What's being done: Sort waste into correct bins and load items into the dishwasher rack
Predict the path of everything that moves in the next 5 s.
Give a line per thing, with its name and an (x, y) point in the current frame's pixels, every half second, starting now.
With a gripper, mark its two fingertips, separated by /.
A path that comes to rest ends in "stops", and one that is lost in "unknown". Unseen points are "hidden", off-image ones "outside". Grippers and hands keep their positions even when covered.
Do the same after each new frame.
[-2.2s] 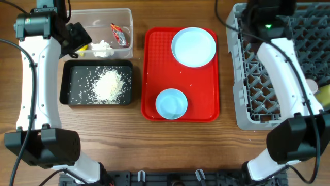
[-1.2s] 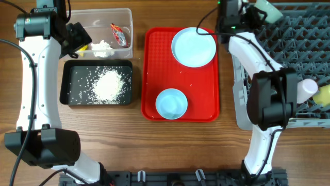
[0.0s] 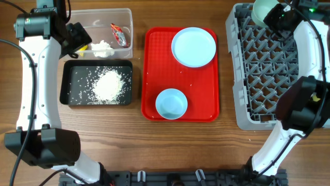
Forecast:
pale green bowl: (266, 12) (266, 11) (263, 11) (260, 10) hidden hidden (266, 18) (260, 24) (250, 33) (248, 36) (248, 36)
robot's right gripper: (266, 19)/(273, 25) (271, 31)/(271, 31) (274, 13)/(287, 22) (268, 19)/(268, 19) (297, 14)/(298, 14) (276, 4)/(276, 4) (272, 15)/(272, 15) (237, 31)/(250, 21) (193, 46)/(216, 37) (178, 106)/(185, 103) (189, 94)/(189, 94)

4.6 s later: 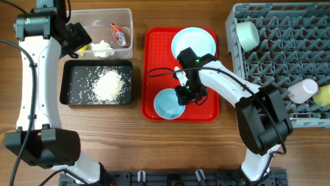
pale green bowl: (247, 36) (248, 36) (248, 36) (247, 36) (248, 35) (252, 31) (254, 29) (254, 30) (253, 30) (252, 31) (250, 34)
light blue bowl: (170, 104) hidden (289, 48) (279, 52) (266, 59) hidden hidden hidden hidden hidden hidden
pink cup: (303, 91) (303, 91) (303, 91) (303, 91) (302, 91) (297, 92) (294, 92) (294, 92) (295, 92) (296, 93) (298, 94)
yellow cup: (325, 96) (325, 96) (325, 96) (325, 96) (324, 96) (320, 100) (318, 103) (318, 103) (319, 103) (320, 102) (321, 101)
robot's right gripper: (180, 104)/(187, 102) (197, 79)/(197, 79) (292, 46)/(292, 46) (291, 58)/(291, 58) (256, 70)/(266, 65) (242, 75)/(267, 67) (213, 79)/(227, 76) (228, 97)/(228, 97) (234, 97)/(235, 97) (225, 98)/(229, 97) (233, 103)/(237, 102)

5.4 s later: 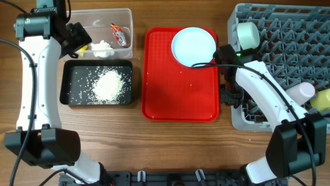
light blue plate: (193, 47) (193, 47) (191, 49) (183, 57) hidden hidden hidden hidden (282, 38) stops
robot's right gripper: (236, 104)/(240, 103) (197, 57)/(214, 60) (199, 62)/(207, 66) (203, 63)/(203, 63) outside (319, 17)/(320, 17) (294, 22)/(319, 17) (255, 17)/(290, 15) (176, 61)/(203, 53) (229, 88)/(264, 84) (228, 86)/(256, 81)

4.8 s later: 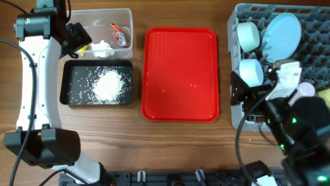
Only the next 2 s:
robot's left gripper: (56, 57)/(82, 42) (56, 57)/(82, 42) (56, 57)/(82, 42) (54, 34)/(81, 16) (71, 98)/(93, 88)
robot's right gripper: (231, 70)/(266, 64) (218, 103)/(244, 93) stops

